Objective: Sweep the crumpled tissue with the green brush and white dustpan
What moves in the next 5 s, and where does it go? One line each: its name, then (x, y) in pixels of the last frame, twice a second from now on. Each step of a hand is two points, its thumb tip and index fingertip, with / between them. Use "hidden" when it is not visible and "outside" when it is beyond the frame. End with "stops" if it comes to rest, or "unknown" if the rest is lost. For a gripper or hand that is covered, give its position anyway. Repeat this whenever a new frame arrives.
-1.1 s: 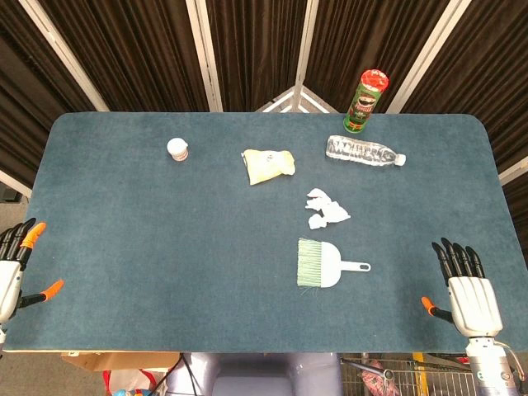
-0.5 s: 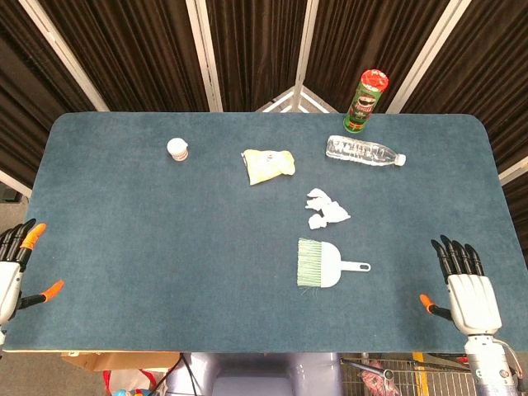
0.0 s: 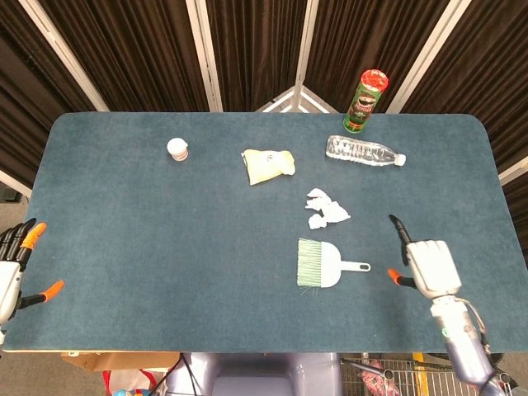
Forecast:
green hand brush: (325, 264) (325, 264) (325, 264) (325, 264) (326, 264) (322, 256) (315, 234) (309, 216) (327, 203) (357, 199) (361, 185)
right robot hand: (389, 269)/(389, 215) (353, 278)/(349, 246) (353, 273)/(353, 253) (356, 271)/(357, 260) (357, 273)/(359, 264) (355, 260)/(356, 252) (349, 236)/(350, 227) (341, 217)/(341, 208) (359, 205)/(357, 197) (388, 202)/(386, 194) (393, 186)/(391, 177)

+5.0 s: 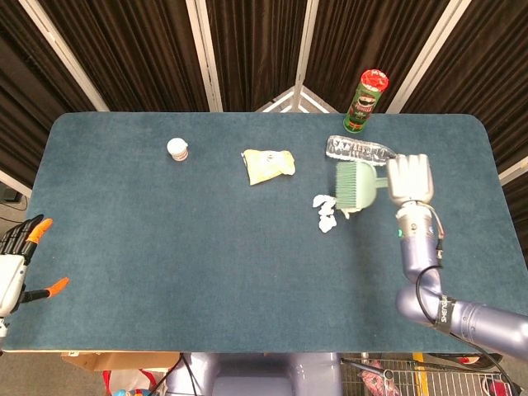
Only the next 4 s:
green hand brush: (361, 185) (316, 196) (328, 207) (374, 196) (403, 185) (373, 216) (314, 262) (314, 263) (320, 265)
crumpled white tissue: (335, 210) (335, 210) (338, 209) (354, 206) (364, 213) stops
right robot hand: (393, 186)/(391, 177) (344, 195)/(342, 186) (354, 208)/(352, 199) (402, 198)/(400, 190) (433, 188)/(431, 179) (409, 219)/(409, 208) (351, 261)/(350, 250) (346, 264)/(346, 253) (370, 265)/(361, 236)

